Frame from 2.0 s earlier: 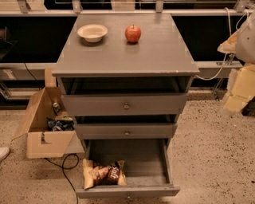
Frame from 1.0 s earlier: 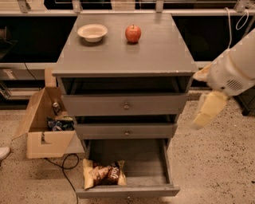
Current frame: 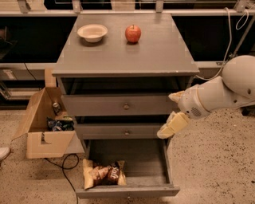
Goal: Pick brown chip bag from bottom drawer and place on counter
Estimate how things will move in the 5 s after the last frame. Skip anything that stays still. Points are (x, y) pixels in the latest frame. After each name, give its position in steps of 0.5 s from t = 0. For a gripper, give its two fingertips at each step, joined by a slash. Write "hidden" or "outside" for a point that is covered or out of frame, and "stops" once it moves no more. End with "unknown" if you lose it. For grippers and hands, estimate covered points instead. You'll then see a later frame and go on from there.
robot gripper with yellow fingers: (169, 96)/(159, 136) (163, 114)/(152, 156) (157, 132)/(145, 175) (151, 137)/(138, 177) (147, 140)/(134, 178) (142, 143)/(130, 180) (134, 148)/(122, 182) (132, 149)/(120, 180) (130, 152)/(118, 179) (126, 152)/(114, 180) (120, 152)/(111, 180)

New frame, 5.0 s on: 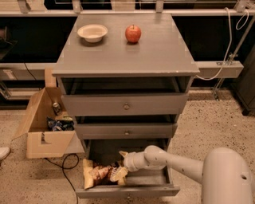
brown chip bag: (104, 174) (104, 174) (104, 174) (104, 173) (104, 173) (106, 170) (114, 165) (127, 162) (134, 157) (143, 150) (154, 143)
robot gripper with yellow fingers: (120, 152)/(111, 180) (117, 152)/(109, 180) (113, 155)/(107, 179) (110, 159)/(105, 177) (106, 163)/(103, 175) (110, 162)/(107, 169) (120, 159)/(119, 163) (134, 155)/(132, 160) (141, 150)/(139, 156) (150, 143)/(149, 150) (162, 137)/(161, 144)

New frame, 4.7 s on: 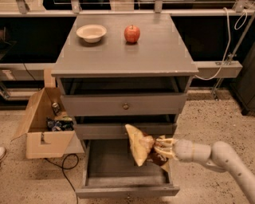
brown chip bag: (147, 147) (158, 142) (165, 132) (185, 109) (205, 83) (219, 63) (216, 61) (203, 51) (182, 45) (166, 41) (159, 40)
robot gripper with yellow fingers: (155, 141)/(154, 147) (166, 135)/(164, 142) (174, 124)/(172, 132) (194, 103)/(192, 111) (218, 76)/(214, 84) (233, 56)/(228, 64) (229, 53)/(224, 63) (214, 43)/(210, 52) (191, 36)/(187, 44) (173, 31)/(170, 38) (166, 30)/(163, 37)

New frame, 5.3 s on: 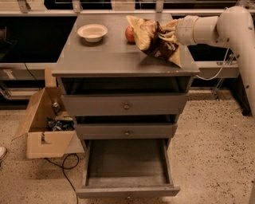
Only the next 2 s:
robot gripper with yellow fingers: (161, 29)/(158, 35) (161, 28)/(158, 36) (161, 27)/(157, 37) (164, 16)/(158, 47) (168, 6)/(159, 57)

